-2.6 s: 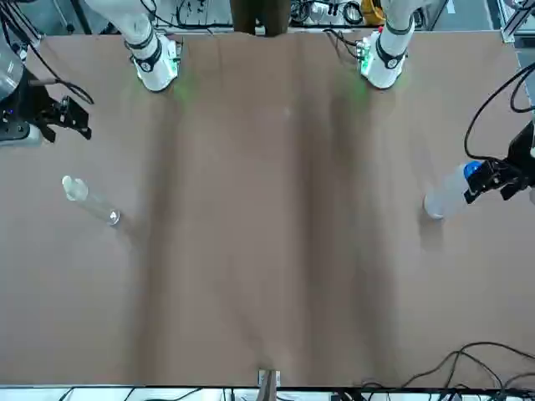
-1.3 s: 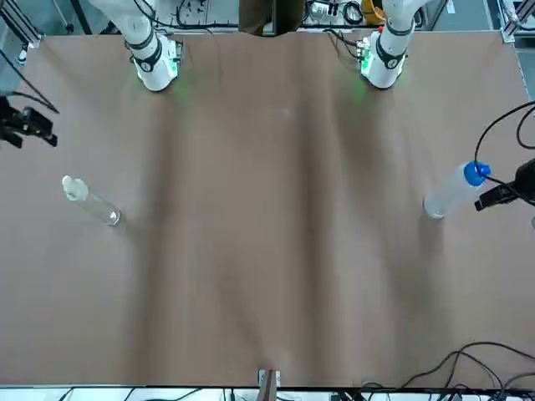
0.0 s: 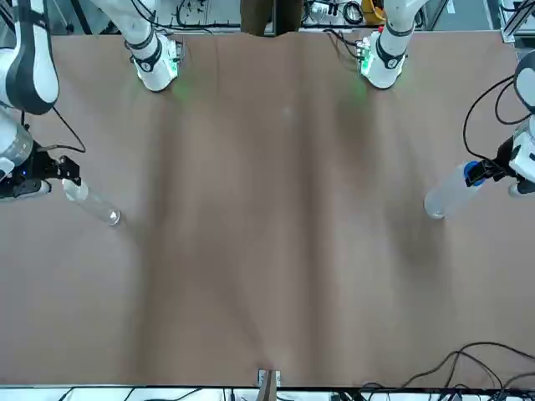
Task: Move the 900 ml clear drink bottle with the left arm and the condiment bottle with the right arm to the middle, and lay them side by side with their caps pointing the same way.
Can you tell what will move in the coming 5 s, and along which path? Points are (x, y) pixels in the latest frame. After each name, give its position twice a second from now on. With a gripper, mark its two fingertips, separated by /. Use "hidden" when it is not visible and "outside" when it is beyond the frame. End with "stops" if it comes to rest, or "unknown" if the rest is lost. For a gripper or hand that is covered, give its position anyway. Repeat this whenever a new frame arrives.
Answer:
clear drink bottle with white cap: (92, 201) (92, 201) (92, 202) (90, 203) (89, 203) (96, 206) (123, 200) (168, 191) (205, 190) (232, 201) (259, 212)
translucent condiment bottle with blue cap: (453, 191) (453, 191) (453, 191) (454, 191) (461, 198) (418, 219) (364, 216) (344, 223) (333, 227) stops
left gripper: (79, 184)/(69, 181) (81, 187)/(66, 186) (78, 189)/(63, 192) (76, 190)/(63, 193) (76, 190)/(63, 193) (83, 192)/(69, 194) (113, 183)/(108, 191) (164, 172)/(156, 179) (206, 171)/(196, 178) (235, 184)/(226, 191) (263, 198)/(255, 205)
right gripper: (470, 173)/(468, 185) (464, 172)/(464, 183) (462, 171)/(463, 182) (464, 172)/(464, 183) (474, 178)/(474, 191) (434, 203)/(432, 219) (378, 207)/(381, 224) (356, 216)/(360, 233) (344, 222)/(349, 242) (347, 227)/(352, 249) (350, 232)/(355, 256)

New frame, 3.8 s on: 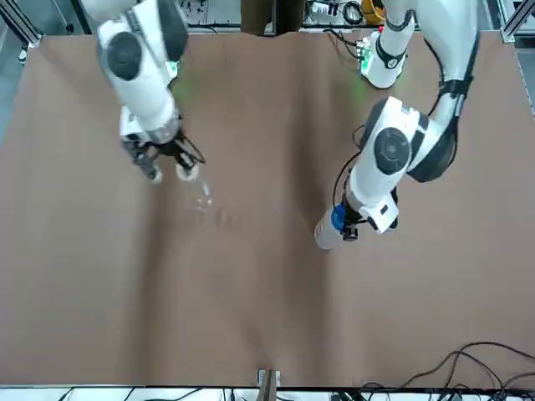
clear drink bottle with white cap: (195, 185) (221, 197) (248, 208) (263, 217) (259, 218) (258, 211) (258, 217) (258, 222) stops
left gripper: (195, 165)/(185, 172) (223, 179)/(214, 186) (252, 192)/(243, 200) (268, 203)/(260, 209) (264, 206)/(257, 213) (264, 202)/(257, 209) (264, 207)/(256, 214) (263, 211)/(255, 217) (262, 212)/(255, 219) (262, 213)/(255, 220) (264, 217)/(256, 224)
right gripper: (343, 221)/(348, 239) (346, 225)/(351, 246) (349, 230)/(354, 253) (354, 234)/(358, 256) (365, 233)/(367, 249) (383, 236)/(389, 248) (376, 225)/(380, 238) (355, 212)/(359, 223) (329, 202)/(336, 213) (324, 204)/(335, 216) (323, 205)/(335, 218)

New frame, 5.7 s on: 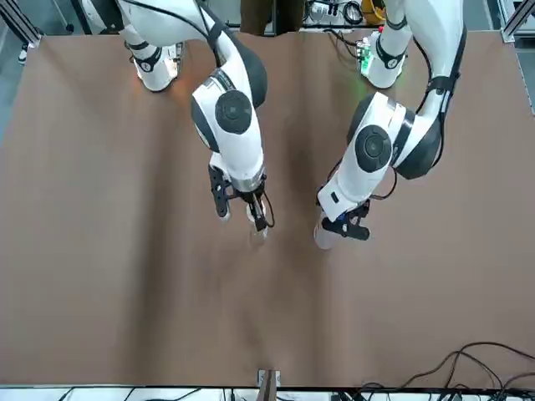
clear drink bottle with white cap: (257, 222) (257, 222) (257, 222) (257, 222) (257, 222) (257, 222) (257, 222) (257, 222) (257, 222) (257, 222) (242, 232)
translucent condiment bottle with blue cap: (330, 225) (331, 227) (332, 230) (331, 232) (326, 234) (316, 237) (313, 238) (313, 240) stops
left gripper: (266, 225)/(258, 231) (270, 202)/(260, 207) (274, 178)/(261, 183) (259, 188)/(248, 189) (249, 201)/(241, 202) (254, 205)/(251, 214) (254, 210)/(252, 222) (254, 209)/(253, 222) (255, 208)/(254, 220) (257, 206)/(255, 219) (239, 215)/(234, 226)
right gripper: (322, 206)/(335, 219) (324, 209)/(338, 222) (326, 211)/(341, 225) (331, 214)/(339, 233) (330, 216)/(333, 239) (320, 218)/(324, 242) (318, 219)/(323, 243) (320, 224)/(324, 247) (324, 231)/(326, 252) (327, 237)/(328, 257) (344, 217)/(347, 230)

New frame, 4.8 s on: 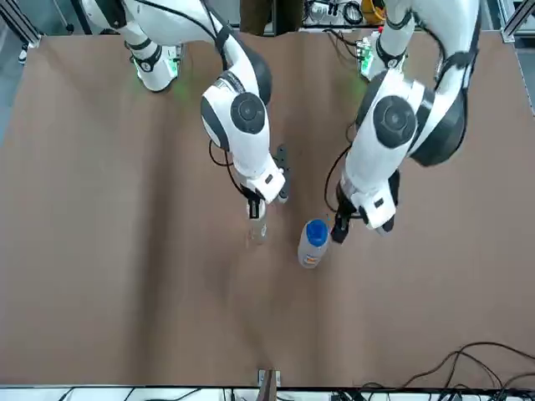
clear drink bottle with white cap: (257, 221) (219, 248) (230, 236) (237, 234) stops
left gripper: (256, 206)/(254, 218) (213, 230)/(205, 239) (228, 217)/(217, 225) (237, 217)/(226, 223) (240, 218)/(229, 224) (241, 221)/(230, 227) (242, 219)/(227, 226) (243, 217)/(224, 225) (233, 209)/(211, 219) (175, 179)/(160, 188) (117, 149)/(109, 157)
right gripper: (337, 227)/(337, 242) (355, 201)/(361, 212) (402, 197)/(405, 212) (436, 173)/(436, 189) (444, 162)/(443, 178) (444, 160)/(444, 176) (444, 161)/(444, 177) (444, 162)/(444, 178) (444, 163)/(443, 178) (442, 161)/(442, 177) (440, 160)/(440, 176)

